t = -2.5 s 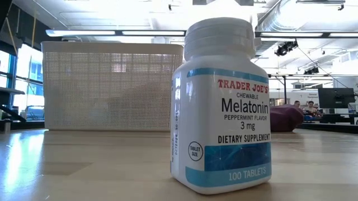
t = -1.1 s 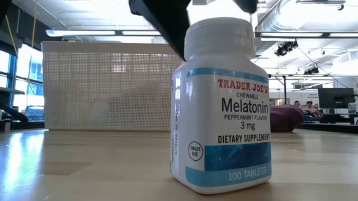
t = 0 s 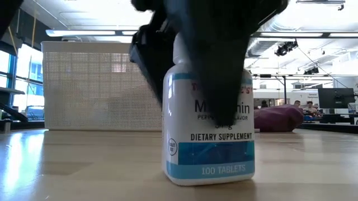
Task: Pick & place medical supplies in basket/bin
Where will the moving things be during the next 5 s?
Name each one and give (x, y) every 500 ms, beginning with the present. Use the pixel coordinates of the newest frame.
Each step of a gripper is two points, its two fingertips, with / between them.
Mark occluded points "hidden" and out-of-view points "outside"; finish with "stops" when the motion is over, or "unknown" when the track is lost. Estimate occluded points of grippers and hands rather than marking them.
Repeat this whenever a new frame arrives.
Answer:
white melatonin bottle: (208, 110) (209, 107) (188, 92) (178, 50) (168, 9) (139, 24) hidden hidden hidden hidden hidden
robot's left gripper: (179, 137)/(229, 137) (183, 139)/(214, 140) (166, 128)/(192, 126) (171, 22)/(185, 3) (165, 2)/outside (139, 26)/(141, 24) (107, 74)/(106, 76) (106, 89)/(104, 93) (101, 95)/(98, 100) (102, 94)/(98, 100) (103, 87)/(97, 96)
robot's right gripper: outside outside outside outside outside outside (322, 22)/(341, 47) (293, 21)/(315, 45) (283, 21)/(305, 45) (289, 16)/(311, 42) (299, 11)/(320, 39)

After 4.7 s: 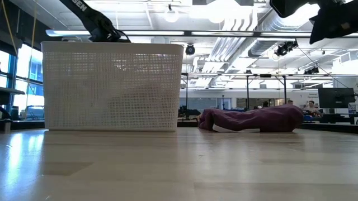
robot's left gripper: (102, 94)/(97, 100) (105, 81)/(101, 90) (121, 54)/(124, 59) (146, 23)/(153, 17) outside outside outside outside outside outside outside
robot's right gripper: (294, 13)/(316, 40) (300, 12)/(320, 39) outside outside outside outside outside outside outside outside outside

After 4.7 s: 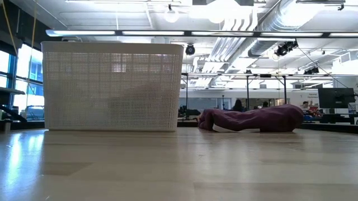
white gauze roll: hidden (357, 111) (356, 120) (355, 127) (355, 127) (347, 103) (289, 34) (200, 2) (149, 16) (133, 41) hidden
robot's right gripper: outside outside outside/(353, 75) outside outside outside (282, 35)/(277, 45) outside outside/(138, 2) (126, 39)/(130, 43) (128, 62)/(133, 66)

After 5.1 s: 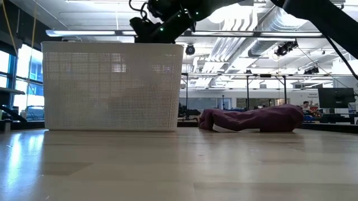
robot's left gripper: outside outside outside outside outside outside (122, 29)/(123, 28) (116, 80)/(117, 79) (138, 72)/(138, 72) (126, 68)/(126, 68) (135, 83)/(135, 82)
robot's right gripper: (127, 61)/(133, 66) (127, 60)/(134, 68) (124, 57)/(132, 67) (133, 30)/(140, 38) (128, 27)/(133, 34) outside/(138, 8) outside outside outside stops

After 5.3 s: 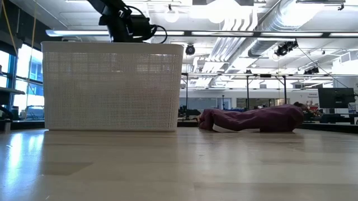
white mesh basket: (112, 87) (109, 86) (107, 85) (104, 85) (104, 85) (104, 85) stops
robot's left gripper: (136, 83)/(136, 82) (143, 71)/(145, 70) (136, 92)/(138, 90) (127, 82)/(128, 82) (137, 71)/(139, 67) (158, 9)/(159, 6) (130, 18)/(130, 15) (116, 64)/(115, 63) (122, 59)/(122, 56) outside outside
robot's right gripper: outside outside outside outside outside outside outside outside outside outside (272, 6)/(272, 6)

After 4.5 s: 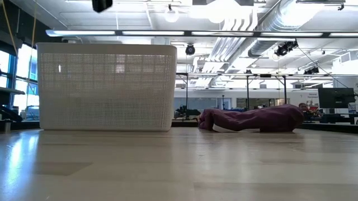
robot's left gripper: outside outside outside outside (110, 19)/(110, 17) (106, 34)/(106, 32) (105, 41)/(104, 36) (92, 71)/(82, 66) (96, 73)/(88, 69) (96, 73)/(88, 69) (86, 82)/(78, 78)
robot's right gripper: outside (272, 6)/(272, 6) (293, 29)/(293, 29) (286, 49)/(286, 49) (273, 56)/(273, 56) (275, 55)/(275, 55) (277, 56)/(277, 56) (280, 58)/(280, 58) (280, 58)/(280, 58) (280, 58)/(280, 58) (281, 50)/(281, 50)

